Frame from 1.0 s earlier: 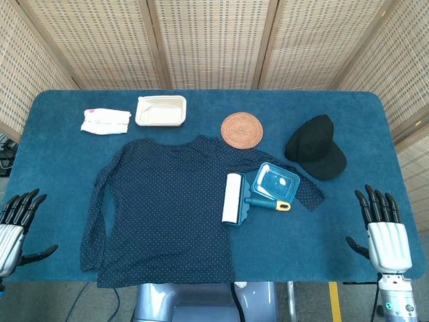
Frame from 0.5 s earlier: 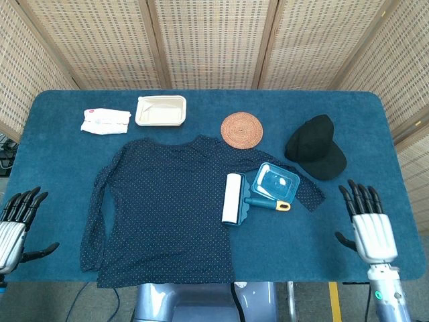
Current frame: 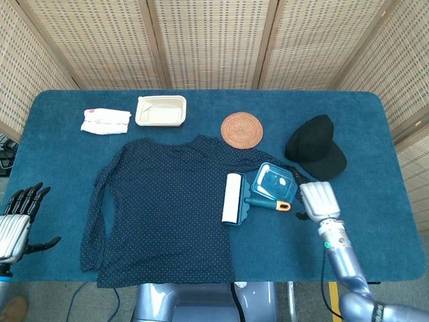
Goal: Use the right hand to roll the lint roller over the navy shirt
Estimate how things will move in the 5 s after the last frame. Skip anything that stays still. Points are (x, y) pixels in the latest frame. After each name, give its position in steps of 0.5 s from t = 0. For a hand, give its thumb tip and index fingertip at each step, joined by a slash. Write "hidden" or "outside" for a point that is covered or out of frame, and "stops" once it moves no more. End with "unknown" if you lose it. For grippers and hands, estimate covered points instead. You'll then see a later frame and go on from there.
teal lint roller with white roll and yellow handle tip: (248, 201) (248, 201) (248, 201) (248, 201) (244, 199) (223, 196) (194, 203) (191, 201) (210, 189) (211, 189) (199, 198)
right robot hand: (297, 215)/(292, 168) (265, 215)/(263, 184) (265, 211)/(264, 190) (263, 207)/(261, 192) (259, 204)/(257, 191) (233, 197)/(230, 187) (200, 201)/(195, 192) (197, 198)/(191, 190) (218, 185)/(211, 177) (219, 185)/(213, 177) (207, 193)/(201, 187)

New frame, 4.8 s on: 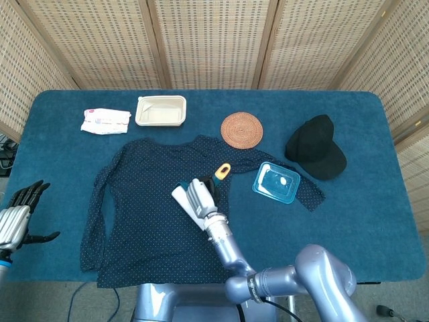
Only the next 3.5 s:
teal lint roller with white roll and yellow handle tip: (199, 197) (198, 199) (210, 191) (220, 185) (202, 204) (195, 214) (199, 213) (199, 213)
right robot hand: (208, 193)/(201, 186) (207, 195)/(200, 188) (218, 187)/(211, 181) (228, 181)/(221, 175) (211, 199)/(204, 192) (204, 208)/(195, 193) (235, 193)/(225, 165) (279, 174)/(273, 146)

